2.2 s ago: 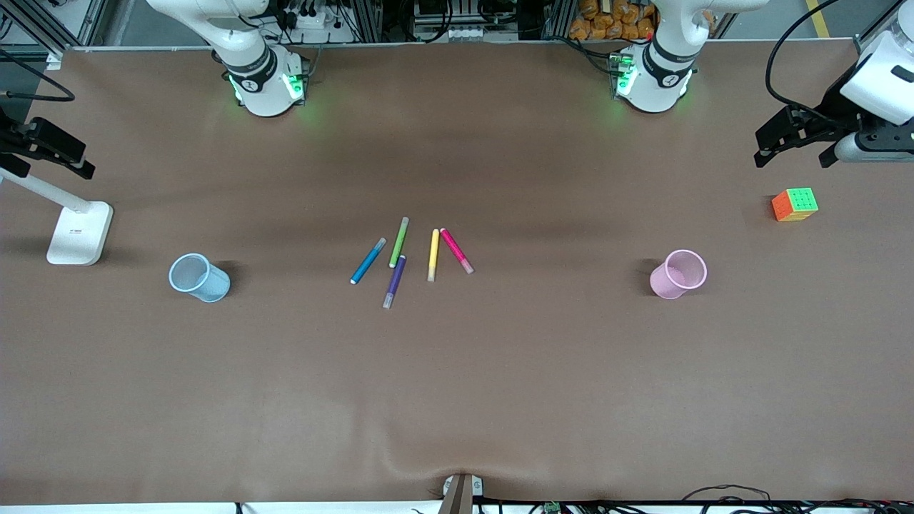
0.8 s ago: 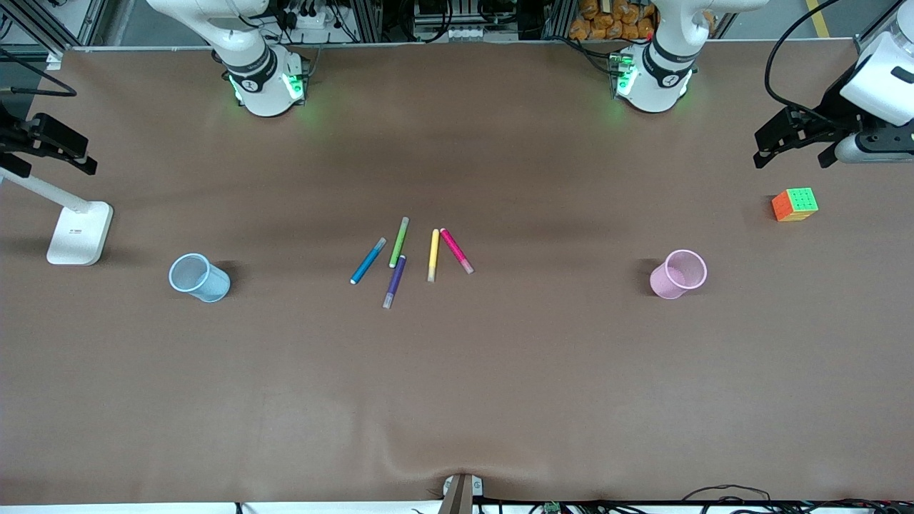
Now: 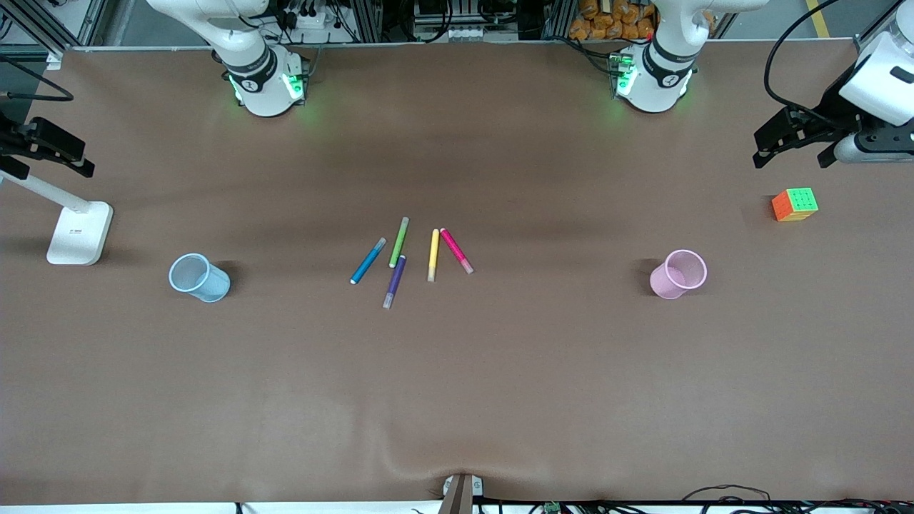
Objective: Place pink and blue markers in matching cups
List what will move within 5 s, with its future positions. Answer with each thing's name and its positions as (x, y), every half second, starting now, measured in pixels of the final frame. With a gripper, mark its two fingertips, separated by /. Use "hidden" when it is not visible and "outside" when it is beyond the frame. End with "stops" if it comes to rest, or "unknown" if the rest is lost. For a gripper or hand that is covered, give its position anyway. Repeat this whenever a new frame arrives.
robot's left gripper: (760, 167)/(820, 164) (760, 167)/(820, 164) (760, 167)/(820, 164) (759, 166)/(820, 164) (756, 167)/(817, 164) (701, 182)/(758, 179) (634, 208)/(685, 200) (575, 220)/(622, 207) (504, 223)/(545, 208) (468, 239)/(504, 223) (452, 250)/(483, 230)

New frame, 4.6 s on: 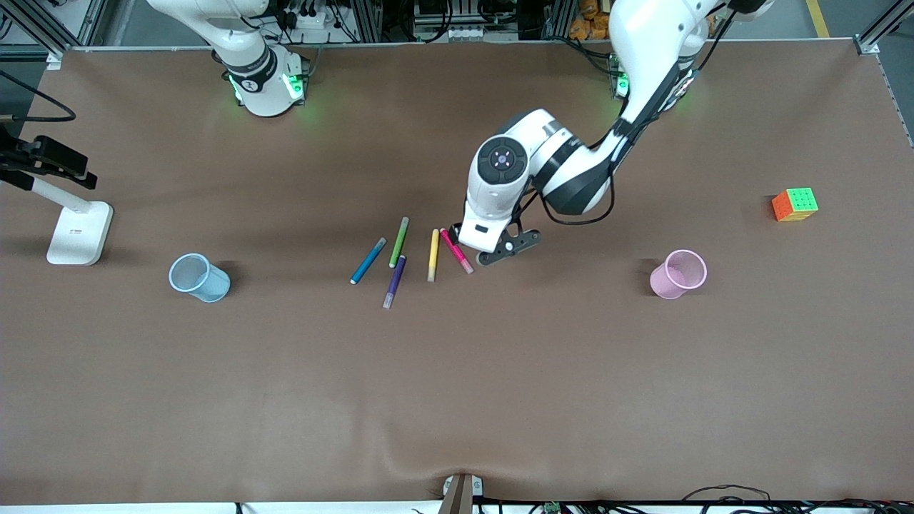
pink marker: (456, 250) (456, 250) (456, 250) (456, 250) hidden hidden hidden (465, 254) (484, 258) (504, 262) (528, 265)
robot's left gripper: (466, 241)/(502, 224) (451, 251)/(482, 231) (450, 259)/(479, 239) (449, 260)/(478, 241) (451, 256)/(470, 243) (456, 253)/(463, 249) (457, 257)/(462, 253) (465, 265)/(471, 260) (479, 266)/(485, 262) (510, 270)/(517, 265) (533, 271)/(539, 266)
robot's right gripper: (34, 185)/(93, 183) (33, 185)/(92, 183) (33, 185)/(92, 183) (33, 185)/(92, 183) (32, 185)/(91, 183) (36, 187)/(94, 186) (61, 207)/(115, 205) (82, 208)/(136, 210) (121, 204)/(173, 211) (134, 211)/(184, 218) (220, 249)/(263, 262)

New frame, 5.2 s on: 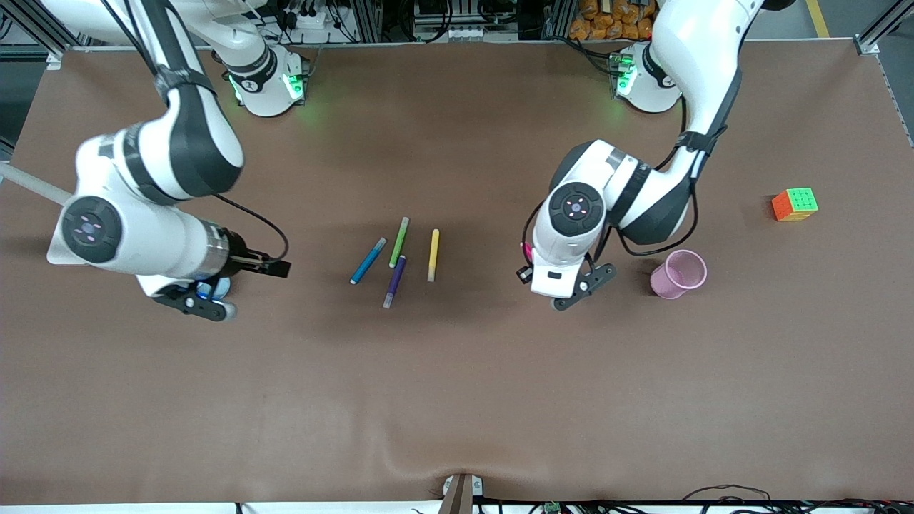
pink marker: (537, 267) hidden hidden hidden hidden hidden hidden hidden hidden (688, 276) (688, 276)
blue marker: (368, 261) (368, 261) (368, 261) (368, 261) (368, 261) (368, 261) (368, 261) (368, 261) (326, 261) (238, 264) (196, 264)
robot's left gripper: (542, 272)/(549, 267) (582, 278)/(588, 273) (625, 286)/(631, 280) (664, 292)/(671, 286) (701, 291)/(707, 286) (714, 284)/(719, 277) (712, 279)/(717, 272) (710, 280)/(721, 263) (711, 282)/(726, 260) (715, 288)/(741, 261) (750, 270)/(788, 242)
robot's right gripper: (243, 255)/(286, 268) (302, 257)/(341, 274) (334, 250)/(370, 265) (342, 246)/(371, 258) (356, 243)/(380, 253) (364, 242)/(380, 249) (368, 244)/(384, 250) (375, 246)/(381, 249) (336, 240)/(343, 243) (241, 251)/(248, 255) (202, 244)/(208, 248)

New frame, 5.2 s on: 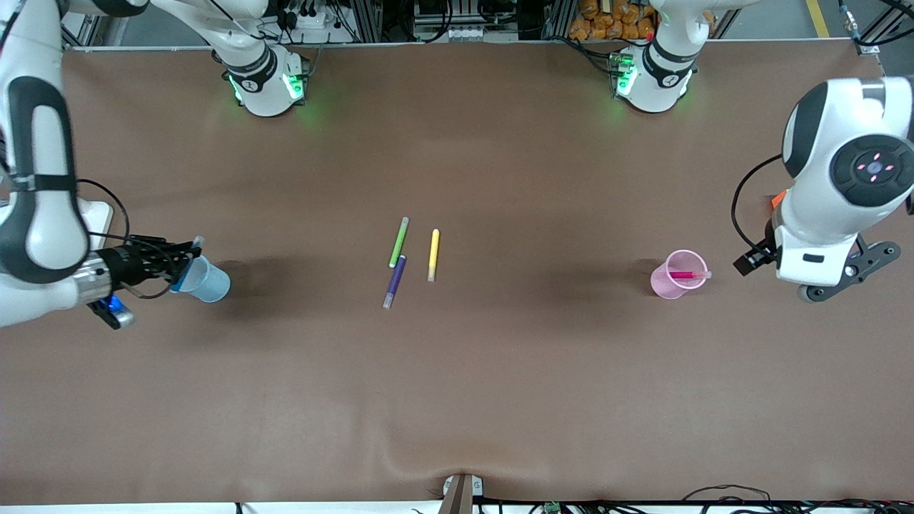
robot's left gripper: (752, 264)/(793, 236) (749, 241)/(799, 218) (781, 210)/(835, 196) (786, 181)/(842, 170) (795, 164)/(852, 156) (786, 165)/(843, 157) stops
robot's right gripper: (194, 246)/(199, 250) (199, 241)/(204, 245) (201, 239)/(205, 243) (201, 239)/(208, 246) (183, 239)/(205, 262) (158, 252)/(184, 272) (122, 256)/(156, 270) (53, 202)/(100, 202) (52, 160)/(112, 156) (64, 138)/(122, 135) (49, 148)/(110, 142)

